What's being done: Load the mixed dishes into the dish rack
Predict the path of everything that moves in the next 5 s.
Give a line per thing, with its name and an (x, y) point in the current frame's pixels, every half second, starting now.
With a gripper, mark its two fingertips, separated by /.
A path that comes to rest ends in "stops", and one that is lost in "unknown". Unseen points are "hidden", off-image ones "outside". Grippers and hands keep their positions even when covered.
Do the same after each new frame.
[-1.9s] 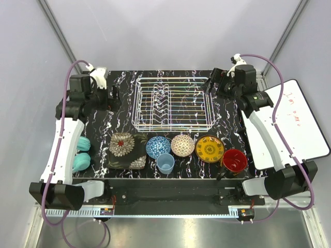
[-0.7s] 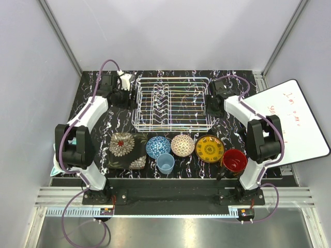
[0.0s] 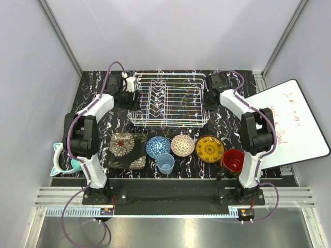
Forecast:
blue patterned bowl: (158, 147) (158, 147) (158, 147) (158, 147) (158, 147) (158, 148) (156, 147) (153, 128) (135, 83) (133, 77) (135, 78)
light blue cup: (165, 163) (165, 163) (165, 163) (165, 163) (165, 163) (167, 166) (175, 184) (175, 172) (177, 170) (181, 171) (183, 172)
robot's left gripper: (131, 108)/(140, 109) (130, 106)/(140, 108) (131, 113)/(141, 119) (141, 139)/(148, 144) (144, 142)/(151, 146) (147, 145)/(152, 148) (151, 145)/(151, 145) (148, 122)/(148, 122) (122, 74)/(122, 74) (128, 72)/(128, 72) (133, 74)/(133, 74)
robot's right gripper: (204, 110)/(206, 110) (201, 106)/(214, 108) (211, 103)/(226, 106) (213, 108)/(228, 111) (214, 108)/(228, 111) (215, 108)/(228, 111) (215, 109)/(228, 112) (215, 110)/(228, 113) (214, 112)/(227, 115) (214, 117)/(227, 120) (214, 117)/(226, 121)

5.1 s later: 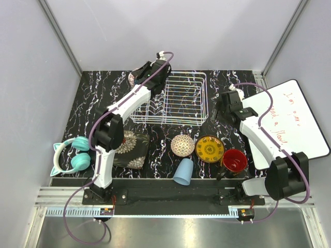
blue patterned bowl: (136, 78) (139, 85) (143, 89) (143, 89) (143, 90) (143, 89) (143, 89) (143, 89) (143, 89) (143, 89) hidden
beige lattice-patterned bowl: (183, 145) (183, 145) (183, 145) (183, 145) (183, 145) (183, 145) (183, 145) (183, 145) (181, 145) (175, 132) (157, 102)
light blue cup: (184, 172) (184, 172) (183, 172) (181, 171) (180, 170) (178, 169) (177, 166) stops
robot's left gripper: (133, 75)/(133, 75) (137, 80)/(137, 80) (140, 84)/(140, 84) (136, 82)/(144, 92) (130, 66)/(147, 77) (150, 126)/(161, 137) (163, 131)/(173, 141) (168, 135)/(177, 144) (173, 142)/(176, 144) (169, 133)/(169, 133) (140, 95)/(140, 95)
robot's right gripper: (214, 117)/(227, 121) (215, 117)/(227, 121) (214, 117)/(226, 122) (213, 116)/(227, 121) (213, 117)/(227, 121) (214, 118)/(228, 123) (215, 119)/(229, 123) (219, 121)/(233, 126) (222, 123)/(236, 128) stops

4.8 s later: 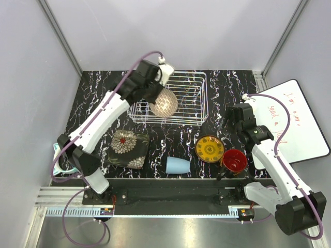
beige lattice-patterned bowl: (163, 103) (149, 101) (135, 100) (139, 105) (141, 107) (143, 109) stops
robot's left gripper: (155, 97)/(155, 97) (133, 100)/(134, 101) (129, 95)/(129, 95) (134, 100)/(134, 100) (137, 101)/(138, 102) (135, 101)/(141, 108) (131, 89)/(144, 100) (95, 101)/(113, 107) (100, 107)/(117, 112) (98, 109)/(115, 111) (93, 112)/(111, 114)
robot's right gripper: (222, 123)/(235, 128) (222, 123)/(235, 128) (222, 124)/(235, 129) (222, 124)/(236, 129) (221, 124)/(236, 129) (221, 123)/(236, 129) (221, 124)/(236, 129) (187, 84)/(198, 91) (141, 88)/(150, 95) (137, 94)/(145, 102) (134, 105)/(142, 112)

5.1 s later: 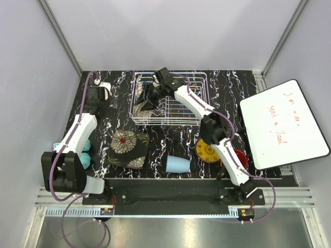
white wire dish rack: (170, 99) (170, 98) (168, 98) (167, 98) (167, 98) (167, 98) (167, 98) (173, 98) (177, 97) stops
beige lattice-patterned bowl: (143, 110) (143, 109) (141, 108) (140, 107) (140, 107) (140, 107) (140, 108) (146, 109) (151, 110) stops
robot's left gripper: (93, 113)/(111, 115) (93, 114)/(111, 116) (93, 115)/(111, 117) (94, 116)/(111, 118) (94, 118)/(112, 120) (95, 119)/(113, 121) (102, 108)/(118, 109) (113, 108)/(128, 110) (122, 112)/(136, 116) (103, 106)/(120, 109) (97, 111)/(113, 114)
robot's right gripper: (134, 105)/(140, 110) (137, 108)/(138, 108) (133, 108)/(136, 110) (133, 109)/(133, 109) (137, 113)/(137, 113) (137, 111)/(145, 115) (135, 107)/(145, 111) (135, 108)/(145, 113) (147, 106)/(154, 109) (147, 101)/(153, 105) (143, 104)/(146, 106)

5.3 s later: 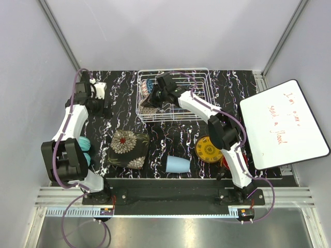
dark square floral plate: (129, 149) (129, 149) (129, 149) (129, 149) (129, 149) (129, 149) (130, 150) (133, 151) (138, 151) (128, 138) (120, 126)
robot's left gripper: (96, 115)/(112, 117) (99, 116)/(114, 118) (98, 114)/(114, 115) (98, 113)/(114, 115) (95, 117)/(111, 120) (98, 139)/(111, 145) (107, 146)/(119, 151) (118, 148)/(121, 148) (127, 148)/(127, 148) (113, 128)/(113, 128) (104, 116)/(104, 116)
robot's right gripper: (143, 105)/(143, 105) (143, 106)/(143, 106) (148, 103)/(148, 103) (148, 107)/(149, 108) (149, 106)/(157, 110) (168, 124)/(178, 124) (173, 131)/(182, 131) (171, 127)/(179, 127) (166, 135)/(174, 133) (169, 130)/(178, 128) (172, 124)/(181, 122)

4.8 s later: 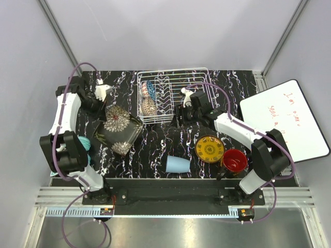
dark square floral plate: (118, 130) (122, 120) (133, 98) (157, 92) (164, 90) (166, 97) (167, 96) (169, 92) (169, 98) (169, 102) (174, 101)
robot's left gripper: (106, 121)/(107, 121) (108, 109)/(108, 109) (123, 87)/(123, 87) (153, 79)/(153, 79) (159, 76)/(159, 76) (162, 86)/(162, 86) (164, 84)/(164, 84) (165, 80)/(165, 80) (167, 82)/(167, 82) (167, 91)/(167, 91) (164, 80)/(166, 96)
robot's right gripper: (171, 125)/(180, 123) (180, 115)/(190, 114) (201, 106)/(212, 107) (205, 114)/(216, 115) (206, 116)/(217, 118) (206, 116)/(217, 118) (205, 117)/(216, 119) (205, 117)/(216, 119) (206, 118)/(217, 120) stops

